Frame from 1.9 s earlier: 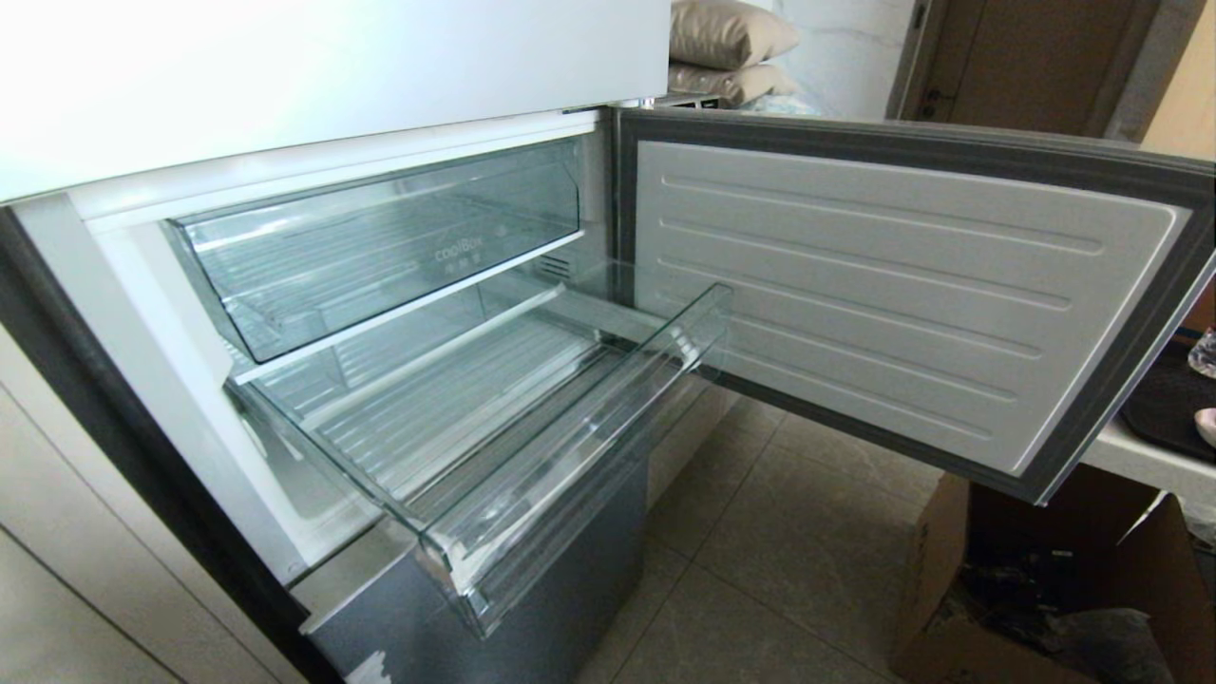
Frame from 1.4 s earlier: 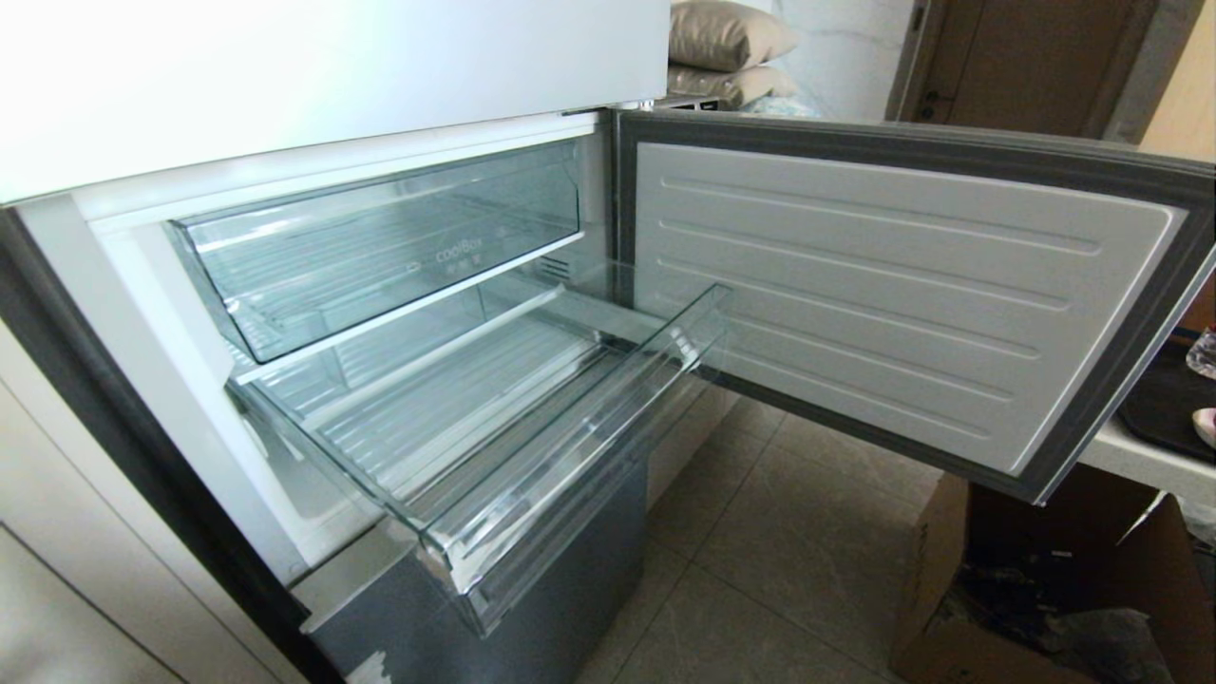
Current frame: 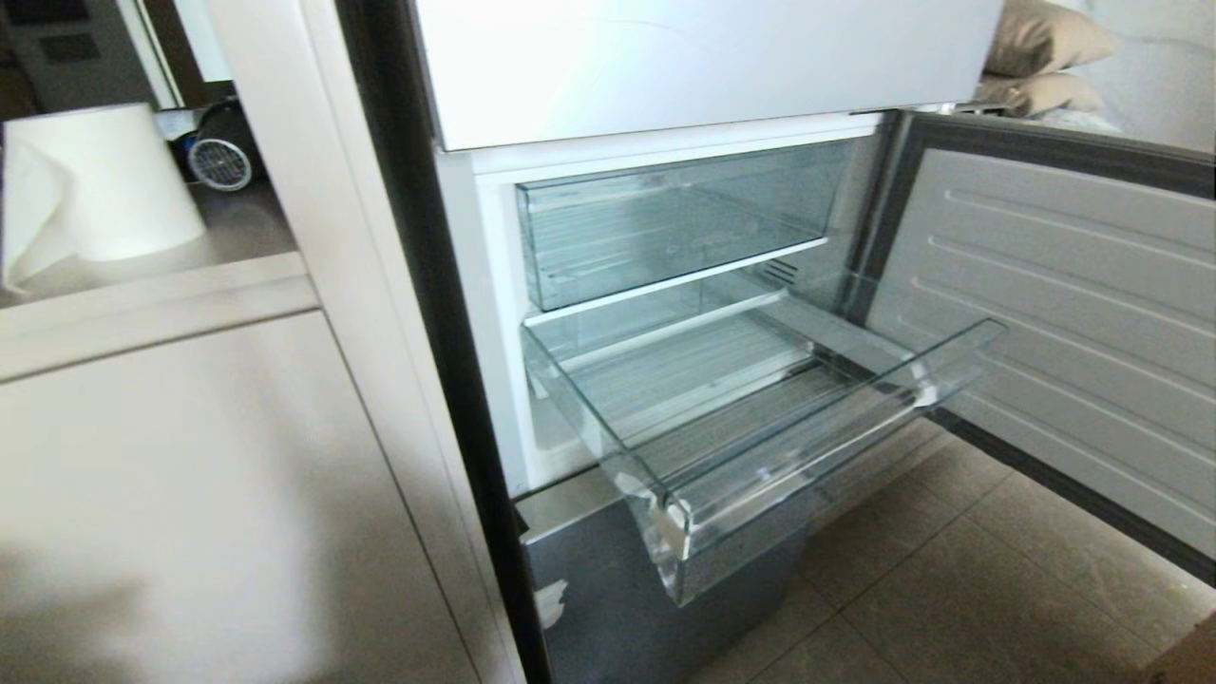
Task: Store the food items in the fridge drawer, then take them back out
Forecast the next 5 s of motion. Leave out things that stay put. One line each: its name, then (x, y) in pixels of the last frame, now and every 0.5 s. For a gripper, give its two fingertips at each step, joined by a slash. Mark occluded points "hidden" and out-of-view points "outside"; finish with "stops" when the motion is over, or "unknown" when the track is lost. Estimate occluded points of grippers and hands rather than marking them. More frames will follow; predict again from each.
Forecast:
clear plastic fridge drawer: (739, 407) (892, 428) (900, 429) (890, 420) (855, 387) (832, 361) (825, 353) stops
silver fridge door: (1070, 312) (1129, 321) stops
robot's right gripper: outside outside (1119, 666)/(1121, 666) (966, 563)/(967, 562) (868, 450)/(870, 449) (808, 396)/(809, 396) (795, 365)/(796, 366) (854, 391)/(855, 391) (1139, 580)/(1142, 579) outside outside

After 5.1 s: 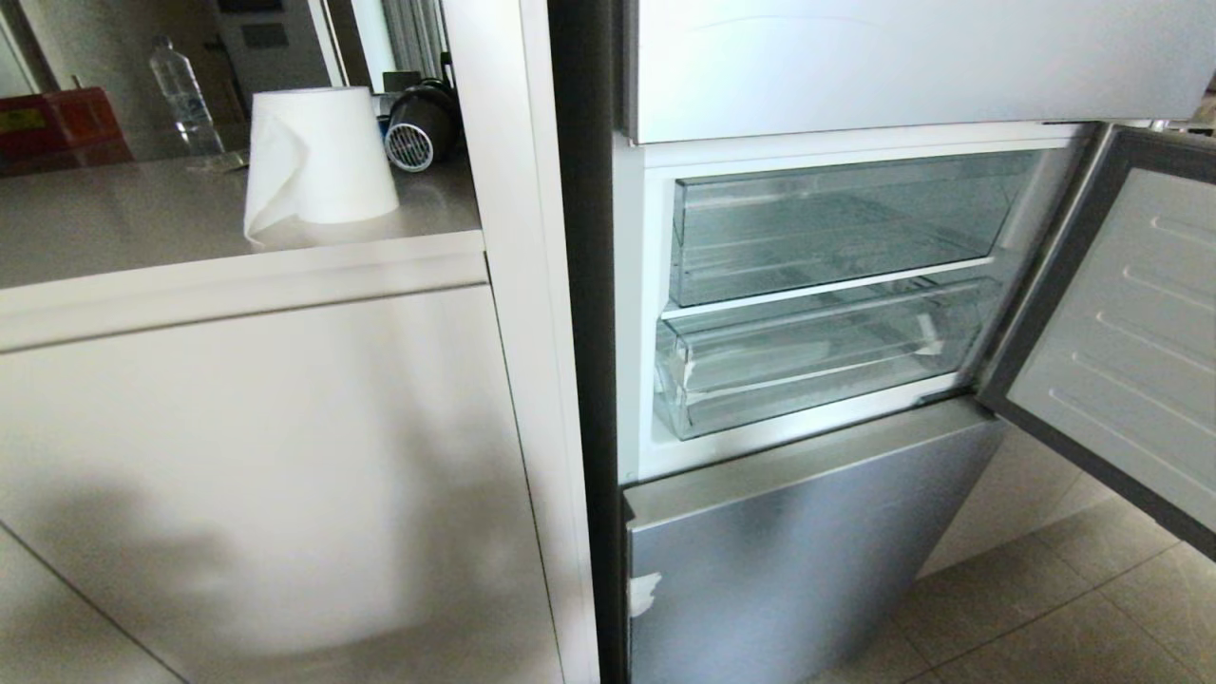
clear plastic fridge drawer: (825, 353) (642, 346) (533, 351) (504, 353) stops
silver fridge door: (1134, 321) (1040, 309) (977, 299) (956, 296) (956, 296) (956, 296) (956, 297) (959, 305) (948, 342) (935, 381) (890, 402)
robot's right gripper: outside outside outside outside outside outside outside outside outside outside (1145, 334)/(1145, 336)

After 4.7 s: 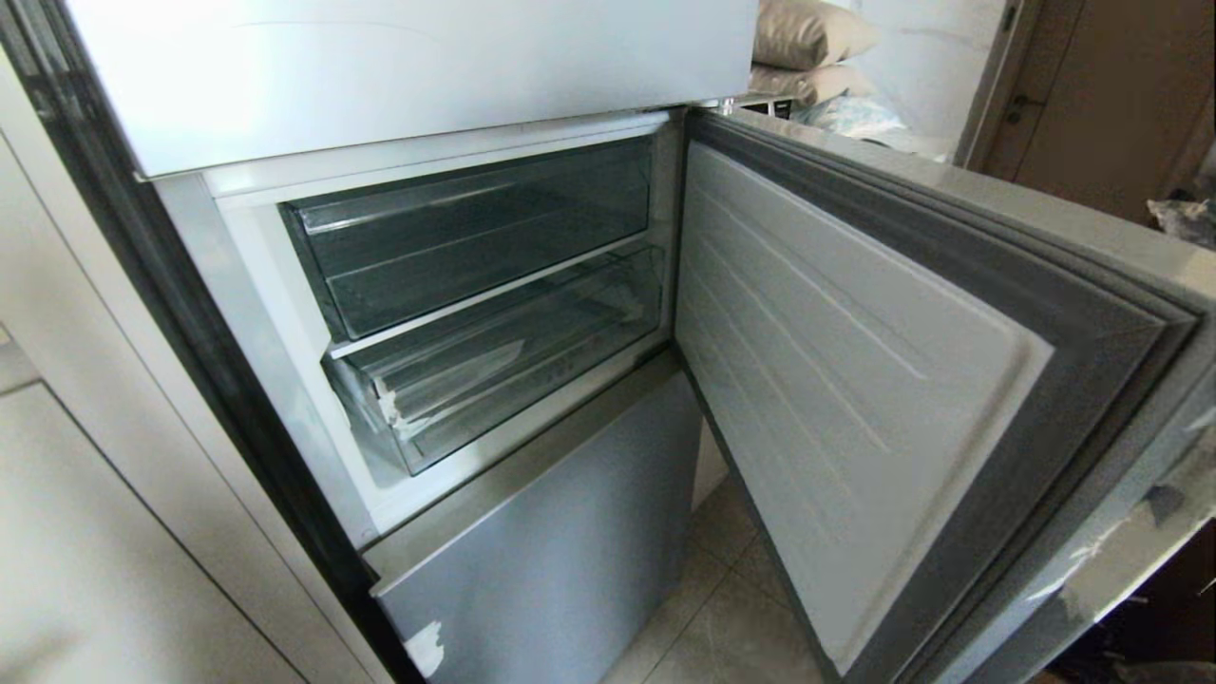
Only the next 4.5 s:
silver fridge door: (929, 399) (857, 405) (759, 395) (625, 361) (490, 326) (454, 317) stops
robot's right gripper: outside (992, 335)/(993, 336) (748, 315)/(750, 316) (608, 302)/(609, 302) (579, 290)/(581, 291) (589, 355)/(591, 355) (897, 537)/(899, 535) outside outside outside

